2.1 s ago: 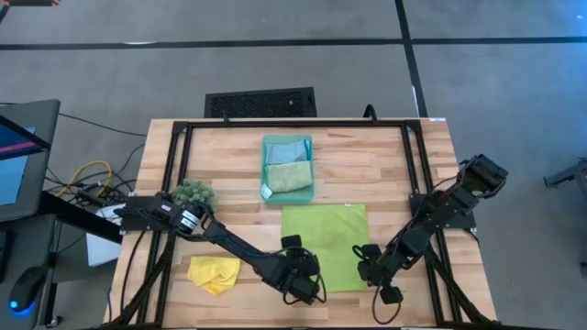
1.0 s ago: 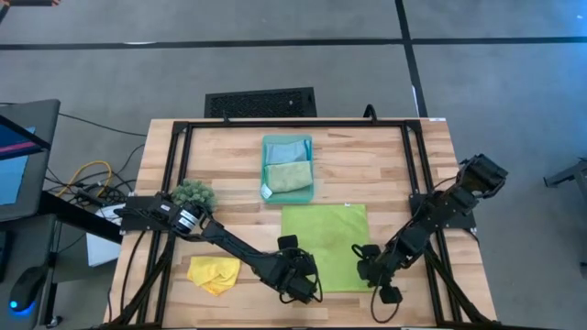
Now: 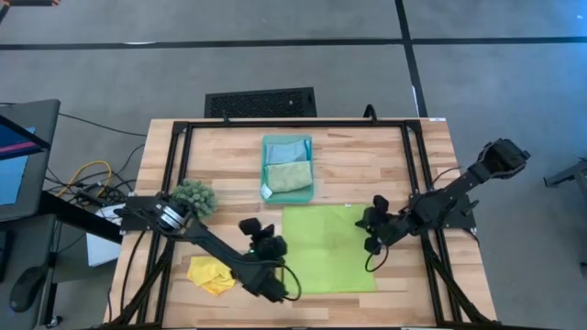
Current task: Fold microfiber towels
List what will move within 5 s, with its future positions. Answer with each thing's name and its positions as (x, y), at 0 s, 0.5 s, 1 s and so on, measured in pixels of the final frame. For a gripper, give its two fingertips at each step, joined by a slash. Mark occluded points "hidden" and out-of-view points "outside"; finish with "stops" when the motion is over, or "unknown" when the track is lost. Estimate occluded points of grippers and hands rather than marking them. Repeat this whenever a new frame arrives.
robot's left gripper: (272, 223)/(272, 223) (276, 227)/(277, 228) (277, 213)/(284, 219) (279, 205)/(285, 210) (286, 210)/(289, 213) (293, 213)/(293, 214) (291, 214)/(294, 221) (286, 207)/(289, 215) stops

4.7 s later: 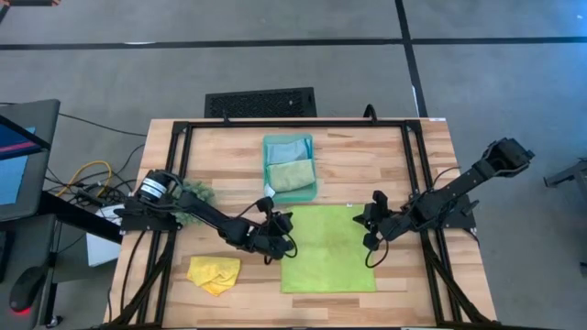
lime green microfiber towel: (327, 248) (326, 247) (325, 246) (325, 247) (326, 249) (327, 251) (327, 251) (327, 251) (327, 249) (325, 251) (324, 260)
robot's left gripper: (291, 212)/(291, 212) (285, 204)/(288, 210) (288, 205)/(290, 208) (297, 219)/(297, 219) (297, 239)/(297, 239) (295, 243)/(295, 243) (295, 242)/(295, 242) (295, 242)/(295, 242) (295, 239)/(295, 239) (285, 218)/(285, 218) (282, 252)/(282, 252)
robot's right gripper: (353, 220)/(354, 219) (353, 220)/(354, 218) (353, 220)/(354, 218) (355, 218)/(356, 217) (367, 210)/(369, 206) (365, 221)/(370, 209) (367, 213)/(371, 208) (363, 213)/(366, 207) (366, 205)/(366, 205) (365, 204)/(365, 204) (370, 239)/(370, 239)

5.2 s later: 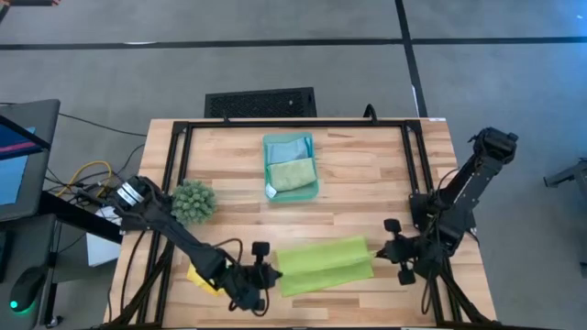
lime green microfiber towel: (324, 266) (325, 256) (332, 219) (328, 234) (328, 238) (334, 223) (333, 225) (331, 232) stops
robot's left gripper: (282, 272)/(282, 272) (282, 234)/(282, 234) (296, 187)/(296, 187) (286, 235)/(286, 235) (290, 244)/(290, 244) (299, 197)/(299, 197) (298, 204)/(298, 204) (291, 241)/(291, 241) (297, 250)/(297, 250) (295, 258)/(295, 258) (294, 262)/(294, 265)
robot's right gripper: (375, 255)/(375, 255) (362, 214)/(362, 214) (364, 182)/(364, 182) (370, 216)/(370, 216) (368, 215)/(369, 215) (369, 178)/(369, 178) (370, 195)/(370, 195) (371, 217)/(371, 217) (372, 222)/(372, 221) (374, 224)/(374, 224) (375, 233)/(374, 230)

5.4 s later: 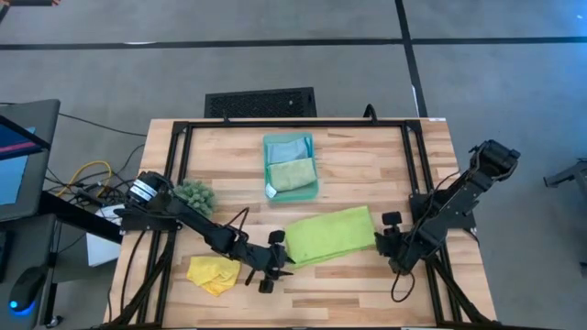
robot's left gripper: (295, 264)/(293, 273) (296, 255)/(296, 264) (296, 260)/(295, 265) (299, 263)/(298, 268) (295, 258)/(293, 266) (295, 255)/(293, 261) (297, 259)/(295, 265) (297, 255)/(294, 261) (296, 253)/(294, 258) (295, 247)/(291, 252) (298, 249)/(295, 256)
robot's right gripper: (383, 246)/(381, 239) (384, 239)/(383, 234) (364, 233)/(364, 233) (367, 244)/(367, 243) stops

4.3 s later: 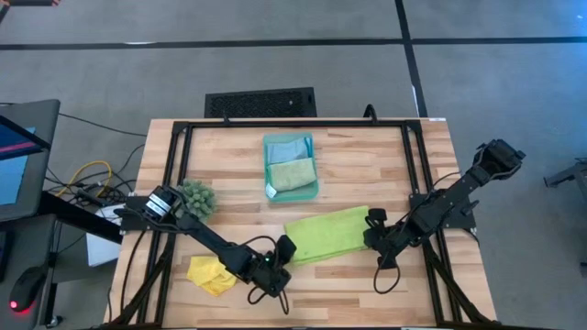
lime green microfiber towel: (330, 236) (330, 236) (330, 237) (330, 237) (329, 238) (326, 246) (324, 251) (323, 253) stops
robot's left gripper: (293, 253)/(288, 258) (297, 249)/(293, 255) (298, 256)/(297, 259) (300, 259)/(300, 259) (297, 255)/(297, 255) (295, 266)/(295, 266) (296, 282)/(296, 282) (300, 285)/(300, 285) (300, 283)/(300, 283) (290, 271)/(289, 277) (281, 265)/(281, 269)
robot's right gripper: (365, 243)/(365, 241) (365, 243)/(365, 241) (365, 243)/(365, 241) (365, 243)/(365, 241) (365, 243)/(365, 241) (361, 244)/(361, 244) (356, 241)/(356, 240) (330, 270)/(327, 260) (306, 284)/(303, 275) (304, 284)/(304, 283) (303, 287)/(303, 286)

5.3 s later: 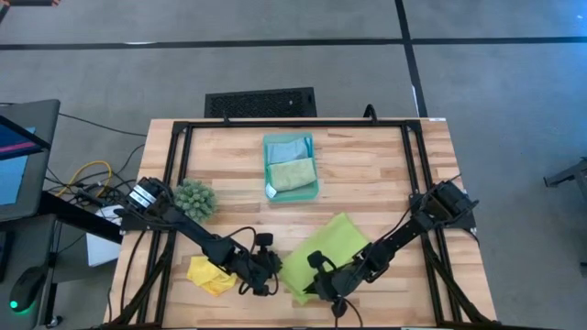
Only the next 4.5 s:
robot's left gripper: (281, 264)/(281, 267) (280, 259)/(280, 262) (288, 265)/(288, 268) (287, 277)/(286, 280) (293, 271)/(293, 274) (301, 274)/(300, 277) (293, 278)/(293, 281) (301, 273)/(301, 276) (291, 271)/(291, 274) (294, 271)/(294, 274)
robot's right gripper: (304, 292)/(304, 291) (303, 301)/(302, 298) (312, 302)/(304, 289) (322, 253)/(321, 248) (340, 254)/(339, 252) (329, 256)/(327, 249) (349, 240)/(349, 231) (337, 230)/(337, 227) (334, 224)/(335, 221) (335, 230)/(335, 223)

